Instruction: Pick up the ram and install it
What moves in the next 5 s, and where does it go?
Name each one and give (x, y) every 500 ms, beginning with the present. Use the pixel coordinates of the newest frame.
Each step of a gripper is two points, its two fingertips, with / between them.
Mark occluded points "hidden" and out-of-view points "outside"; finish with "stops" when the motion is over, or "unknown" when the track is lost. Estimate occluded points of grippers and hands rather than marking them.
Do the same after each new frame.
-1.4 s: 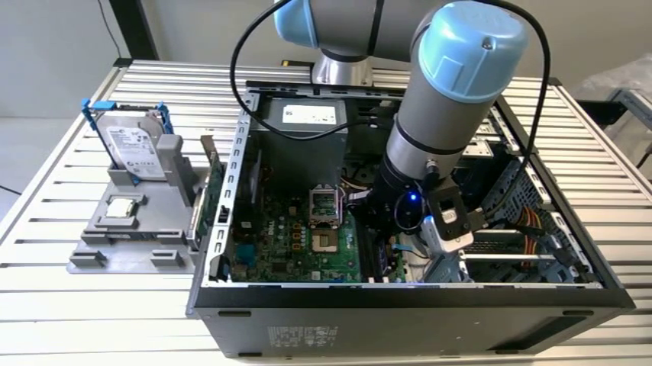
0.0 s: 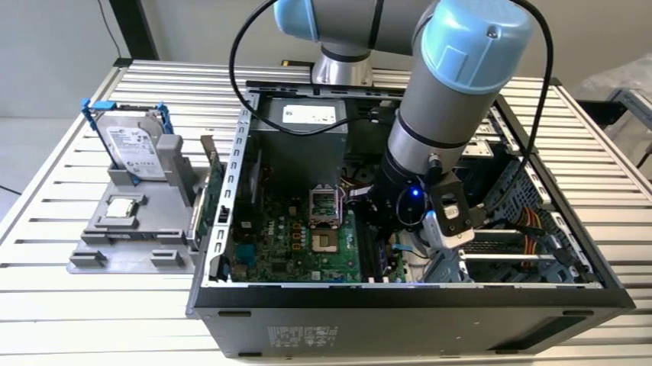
gripper: (381, 237)/(381, 237) (380, 238)/(380, 238) (380, 238)/(380, 238) (380, 239)/(380, 239) (380, 239)/(380, 239) (410, 238)/(354, 230) (411, 237)/(354, 228) (413, 234)/(355, 225) (414, 232)/(356, 223) (382, 233)/(382, 233) (382, 233)/(382, 233)

